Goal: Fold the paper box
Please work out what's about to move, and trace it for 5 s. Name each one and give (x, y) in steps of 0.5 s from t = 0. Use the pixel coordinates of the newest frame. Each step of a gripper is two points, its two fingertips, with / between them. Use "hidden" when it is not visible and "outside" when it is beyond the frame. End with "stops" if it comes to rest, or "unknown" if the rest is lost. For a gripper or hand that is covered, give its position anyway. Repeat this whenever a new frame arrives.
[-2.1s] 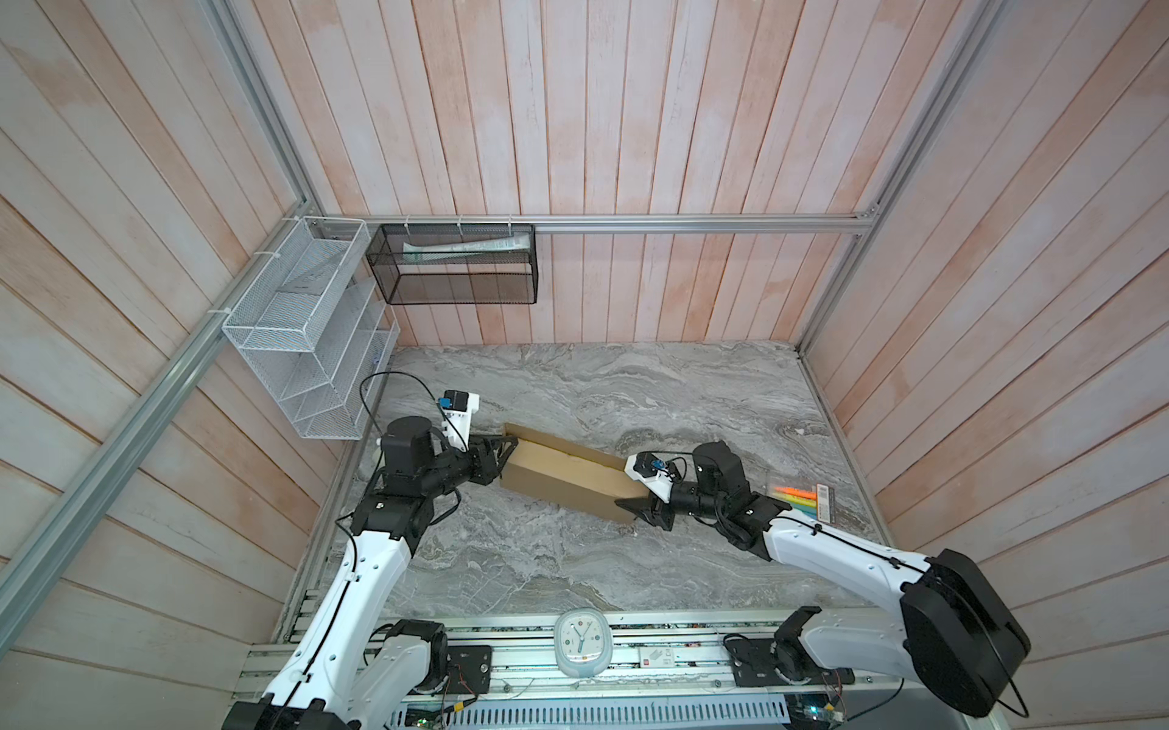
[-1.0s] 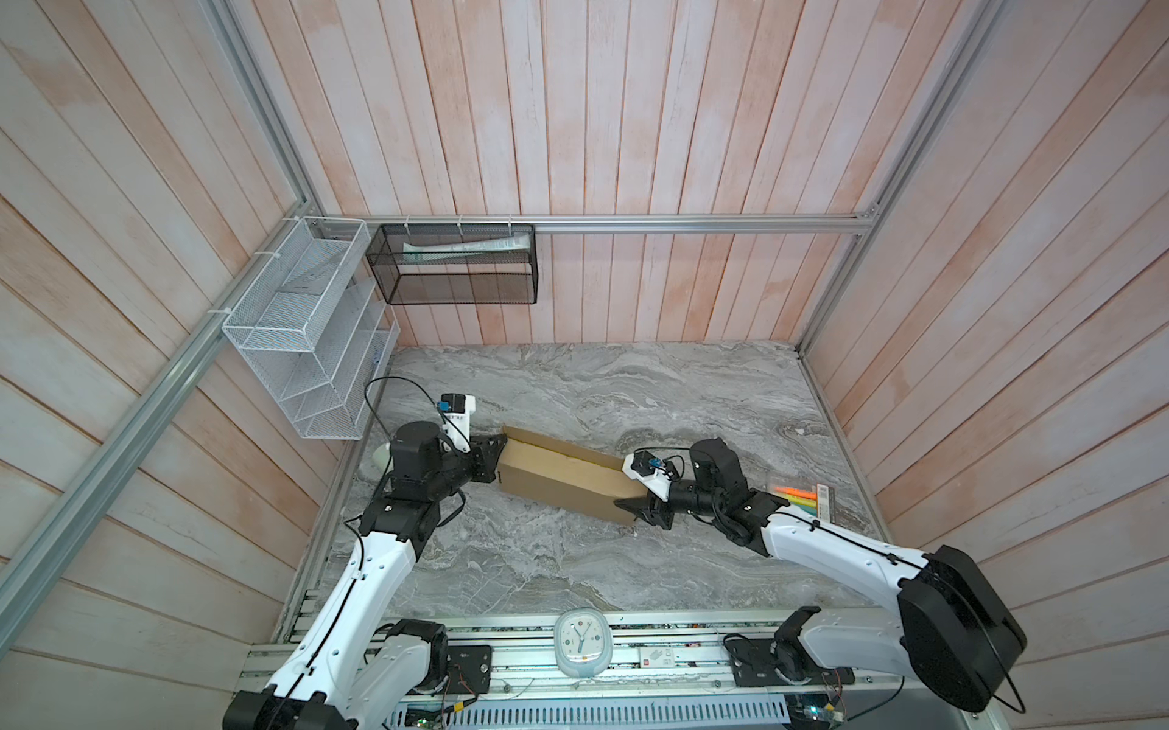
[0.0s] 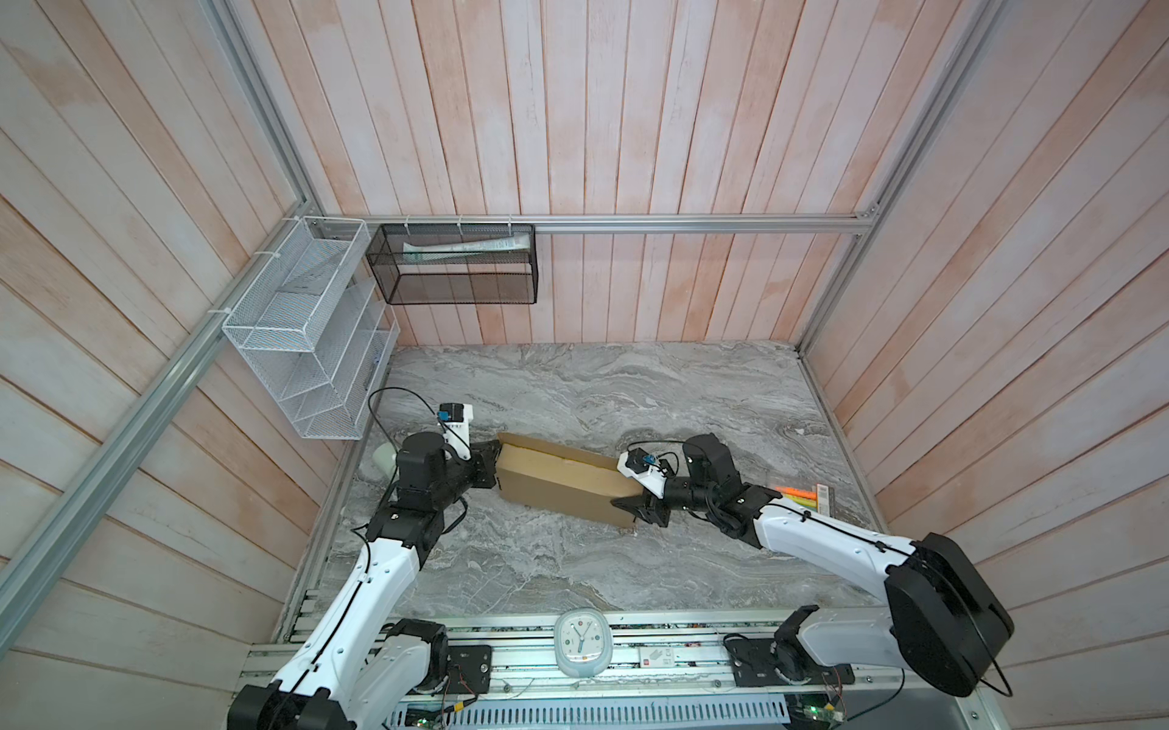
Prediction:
right gripper: (610, 502)/(625, 473) (608, 500)/(623, 471) (608, 500)/(623, 471) (609, 498)/(624, 470) (610, 495)/(626, 466) (611, 491)/(628, 463) (620, 484)/(636, 459) (634, 474)/(648, 454) (641, 471)/(654, 453) (637, 475)/(650, 458) (634, 478)/(647, 462)

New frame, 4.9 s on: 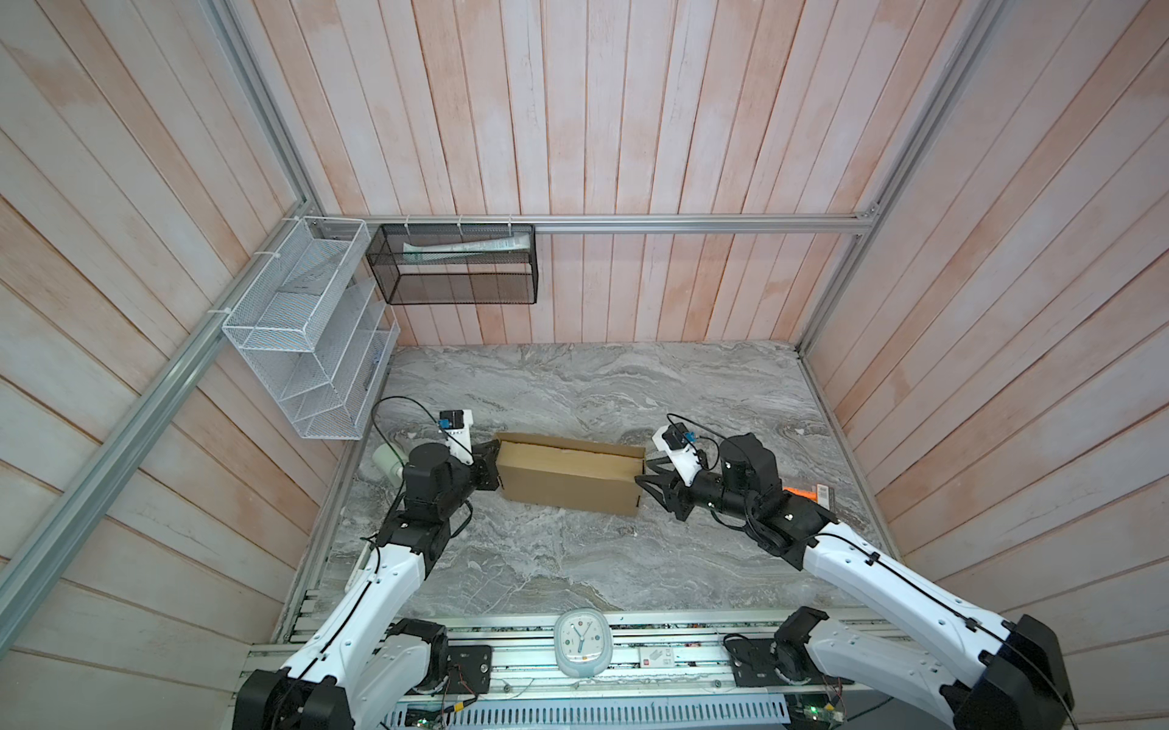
right gripper: (634, 478)/(647, 462) (636, 482)/(648, 465) (634, 484)/(647, 469) (632, 482)/(645, 468) (628, 480)/(642, 459) (624, 479)/(638, 448) (619, 477)/(635, 437) (610, 479)/(624, 433) (601, 481)/(613, 434) (596, 484)/(607, 437) (592, 487)/(601, 438)

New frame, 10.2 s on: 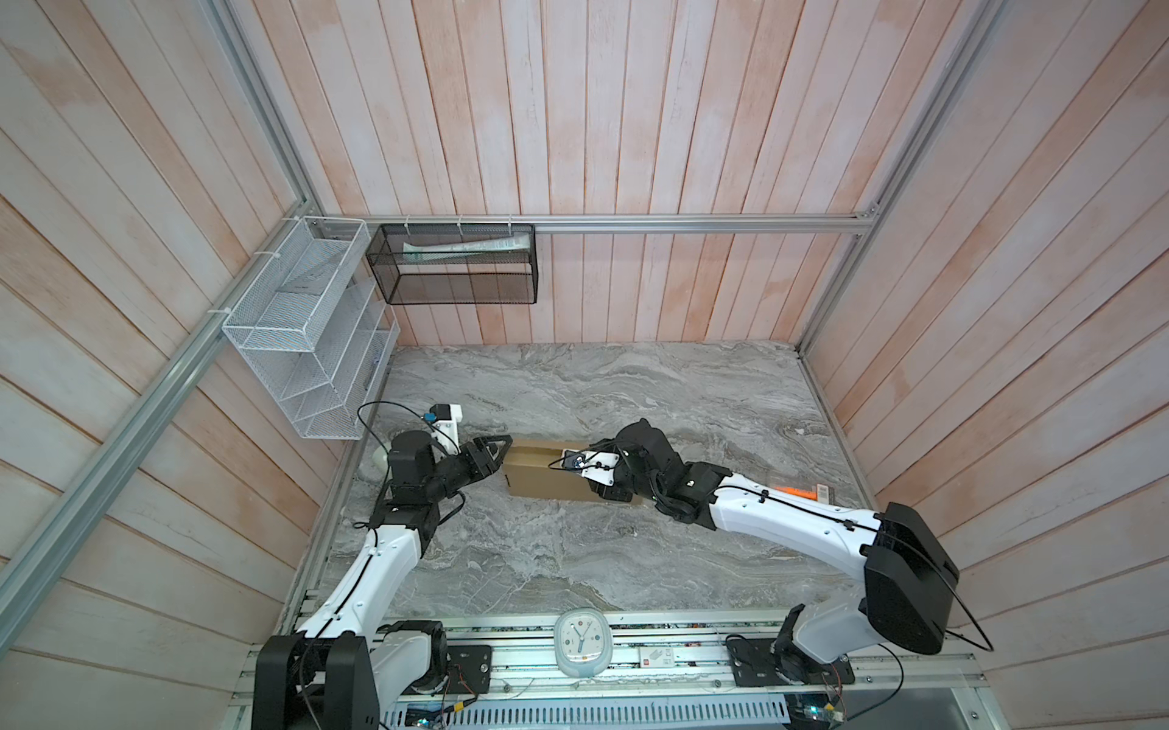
right gripper: (588, 482)/(590, 445) (588, 482)/(590, 445) (587, 480)/(590, 444) (586, 478)/(590, 442) (597, 443)/(610, 412) (636, 422)/(658, 409) (646, 437)/(656, 432) (645, 449)/(650, 445) stops

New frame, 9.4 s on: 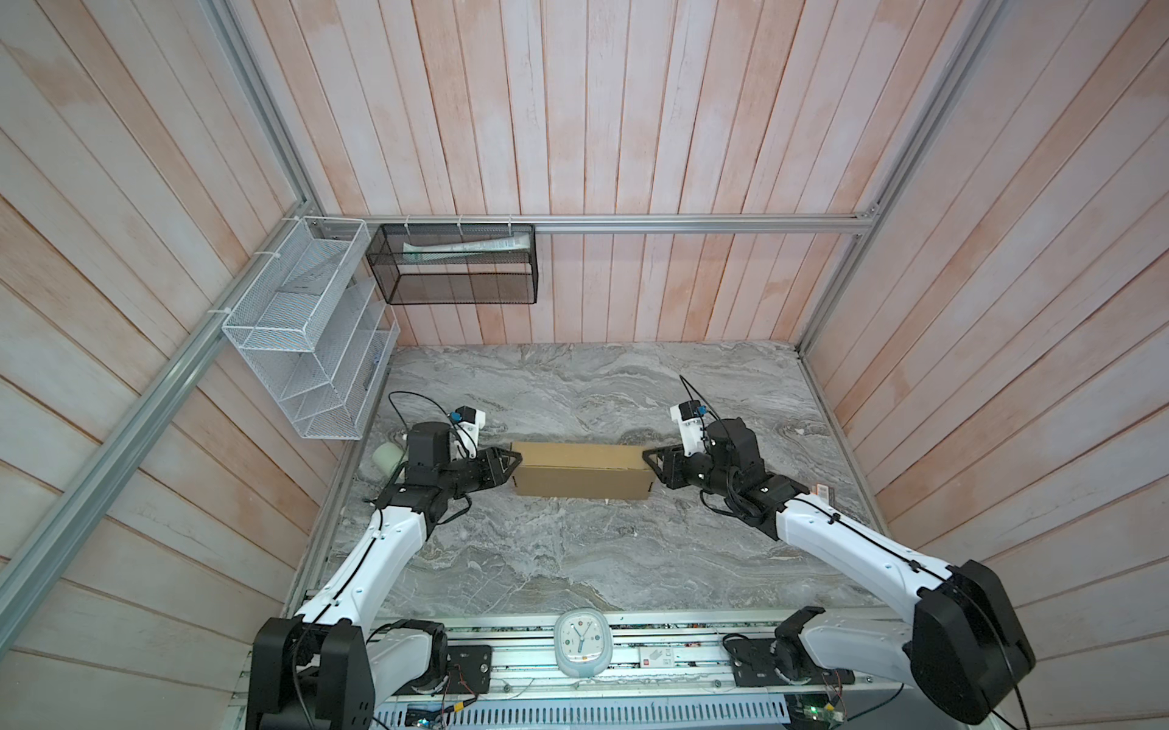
brown cardboard box: (581, 469) (580, 470) (578, 470) (577, 471) (577, 473) (577, 473) (577, 474) (582, 482) (584, 489) stops
left gripper: (522, 454)/(521, 462) (521, 457)/(519, 465) (520, 461)/(518, 468) (519, 464)/(517, 471) (517, 467)/(515, 474) (517, 467)/(515, 474) (519, 471)/(517, 478) (524, 500)/(522, 507) (528, 514)/(526, 522) stops
right gripper: (641, 454)/(645, 451) (640, 454)/(644, 451) (639, 454)/(642, 451) (637, 454)/(641, 451) (636, 454)/(639, 451) (636, 454)/(639, 451) (637, 462)/(641, 458) (639, 492)/(642, 488) (638, 514)/(642, 509) stops

